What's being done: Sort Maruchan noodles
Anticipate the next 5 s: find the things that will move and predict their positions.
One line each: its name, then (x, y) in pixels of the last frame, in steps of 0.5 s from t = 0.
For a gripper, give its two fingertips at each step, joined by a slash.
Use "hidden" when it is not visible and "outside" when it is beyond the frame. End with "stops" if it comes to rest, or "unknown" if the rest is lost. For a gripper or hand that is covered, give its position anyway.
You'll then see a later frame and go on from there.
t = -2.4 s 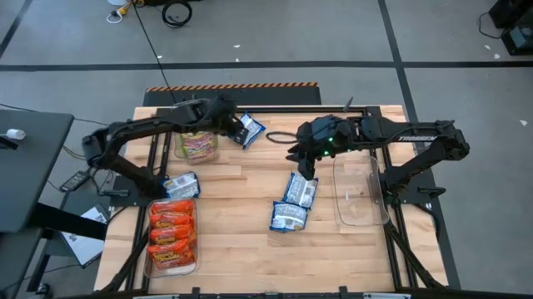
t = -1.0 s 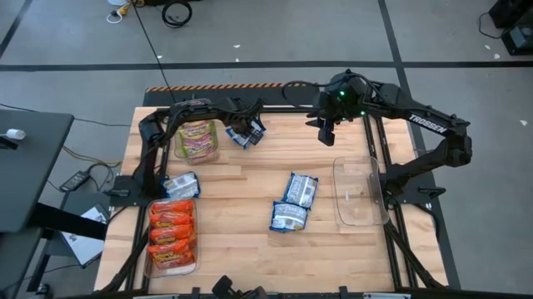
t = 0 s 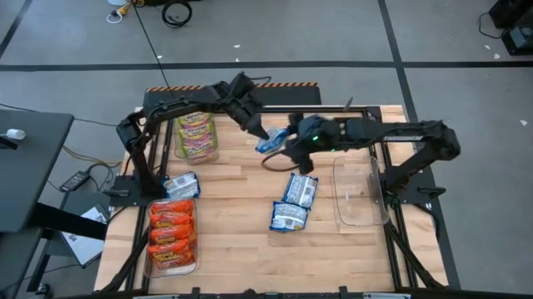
blue noodle packet: (274, 140) (275, 145) (277, 149) (301, 150) (348, 165) (356, 177) (354, 172) stops
clear container with green and pink noodle packets: (195, 131) (195, 131) (195, 131) (195, 131) (195, 131) (192, 131) (185, 131) stops
robot's left gripper: (268, 139)/(268, 139) (273, 150)/(273, 150) (277, 139)/(278, 139) (258, 112)/(261, 115) (238, 158)/(242, 164) (216, 157)/(219, 163) (199, 160)/(202, 166) (198, 164)/(202, 170) (217, 159)/(221, 165) (223, 164)/(227, 171) (253, 184)/(255, 191)
robot's right gripper: (281, 153)/(279, 138) (281, 163)/(277, 152) (281, 155)/(281, 153) (306, 151)/(306, 150) (352, 165)/(352, 164) (355, 175)/(355, 174) (354, 171)/(354, 169) (352, 170)/(353, 169) (352, 166)/(353, 163) (354, 163)/(357, 155) (320, 185)/(322, 177)

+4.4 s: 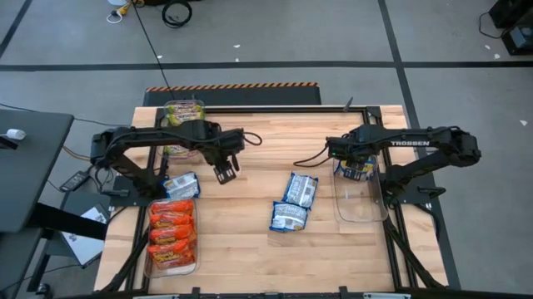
blue noodle packet: (301, 190) (301, 190) (301, 190) (300, 189) (297, 188) (286, 188) (297, 194) (329, 199) (293, 202) (297, 197) (297, 197)
robot's left gripper: (223, 162)/(226, 169) (242, 179)/(245, 187) (232, 194)/(232, 202) (205, 166)/(206, 174) (200, 165)/(201, 173) (198, 158)/(199, 166) (197, 158)/(200, 166) (227, 168)/(230, 178) (234, 174)/(236, 183) (228, 175)/(230, 185) (227, 175)/(229, 185)
robot's right gripper: (355, 163)/(357, 156) (330, 179)/(332, 172) (294, 195)/(301, 189) (288, 191)/(297, 188) (287, 194)/(288, 192) (282, 190)/(282, 190) (298, 200)/(298, 200) (320, 196)/(320, 196) (294, 205)/(293, 204) (291, 205)/(292, 197) (291, 214)/(293, 201)

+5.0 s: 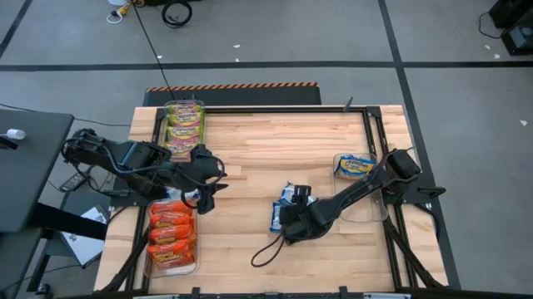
blue noodle packet: (297, 197) (301, 196) (330, 185) (360, 183) (362, 208) (360, 210) stops
robot's left gripper: (227, 175)/(229, 185) (227, 171)/(229, 181) (233, 171)/(235, 181) (268, 171)/(270, 181) (282, 168)/(284, 177) (278, 161)/(280, 173) (263, 164)/(264, 175) (243, 177)/(246, 186) (232, 191)/(234, 201) (222, 204)/(222, 215) (221, 204)/(221, 214)
robot's right gripper: (291, 214)/(293, 201) (300, 199)/(300, 198) (329, 185)/(329, 185) (360, 182)/(360, 182) (364, 210)/(364, 210) (360, 214)/(359, 214) (359, 217)/(357, 216) (337, 206)/(334, 199) (300, 227)/(298, 218) (295, 236)/(293, 229) (293, 226)/(293, 225)

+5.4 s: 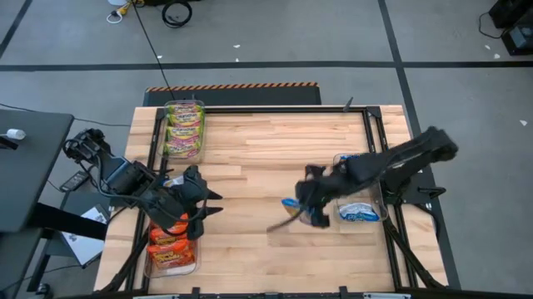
blue noodle packet: (298, 208) (295, 197) (277, 199) (272, 197) (270, 196) (270, 195) (272, 192) (275, 188) (273, 191) (270, 197) (266, 196)
robot's left gripper: (222, 198)/(223, 209) (222, 197)/(223, 208) (211, 202)/(210, 213) (206, 206)/(206, 217) (211, 203)/(213, 213) (213, 198)/(214, 208) (211, 197)/(213, 208) (212, 194)/(214, 205) (211, 195)/(213, 205) (209, 200)/(209, 211) (209, 198)/(209, 209)
robot's right gripper: (301, 205)/(301, 205) (298, 197)/(298, 197) (257, 195)/(259, 191) (287, 212)/(283, 205) (287, 207)/(283, 201) (277, 204)/(274, 197) (287, 200)/(283, 195) (293, 191)/(288, 186) (293, 192)/(289, 186) (286, 204)/(280, 198) (282, 202)/(275, 197)

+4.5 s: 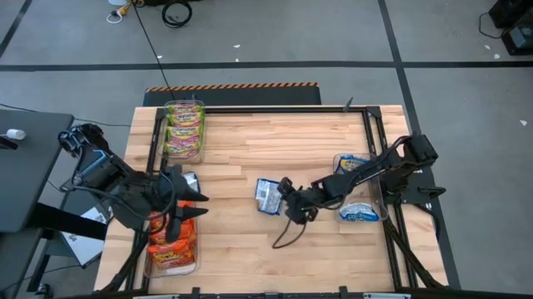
blue noodle packet: (270, 197) (266, 196) (291, 192) (336, 186) (358, 198) stops
blue noodle packet: (182, 186) (182, 186) (182, 186) (182, 186) (182, 186) (182, 186) (183, 186) (187, 187) (194, 187) (216, 182) (237, 177)
robot's left gripper: (209, 200)/(209, 211) (209, 198)/(209, 209) (211, 195)/(212, 206) (215, 172)/(218, 184) (228, 158)/(232, 168) (231, 151)/(235, 160) (186, 165)/(197, 174) (186, 180)/(197, 182) (205, 182)/(215, 184) (244, 170)/(252, 171) (215, 160)/(223, 165)
robot's right gripper: (286, 204)/(280, 198) (282, 202)/(275, 197) (273, 199)/(273, 198) (338, 187)/(338, 187) (366, 195)/(366, 194) (358, 199)/(358, 197) (339, 174)/(340, 167) (328, 153)/(330, 145) (325, 162)/(326, 154) (301, 169)/(303, 161) (259, 185)/(262, 178)

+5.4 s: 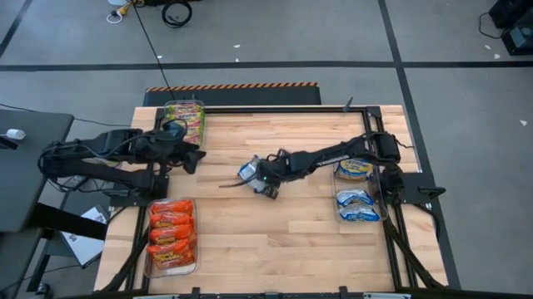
blue noodle packet: (254, 174) (267, 169) (280, 164) (280, 164) (288, 159) (299, 151) (314, 153) (336, 169) (353, 181) stops
robot's left gripper: (201, 147)/(208, 153) (191, 152)/(198, 159) (192, 154)/(198, 163) (190, 148)/(198, 156) (189, 145)/(197, 152) (194, 143)/(201, 151) (197, 147)/(203, 155) (219, 147)/(224, 155) (227, 151)/(232, 158) (223, 150)/(228, 158) (218, 141)/(223, 150)
robot's right gripper: (268, 178)/(271, 172) (281, 177)/(281, 170) (297, 176)/(295, 169) (296, 179)/(294, 168) (282, 172)/(282, 164) (272, 148)/(272, 148) (324, 165)/(324, 165) (364, 182)/(364, 182) (349, 181)/(349, 181) (348, 180)/(348, 176) (355, 190)/(360, 181)

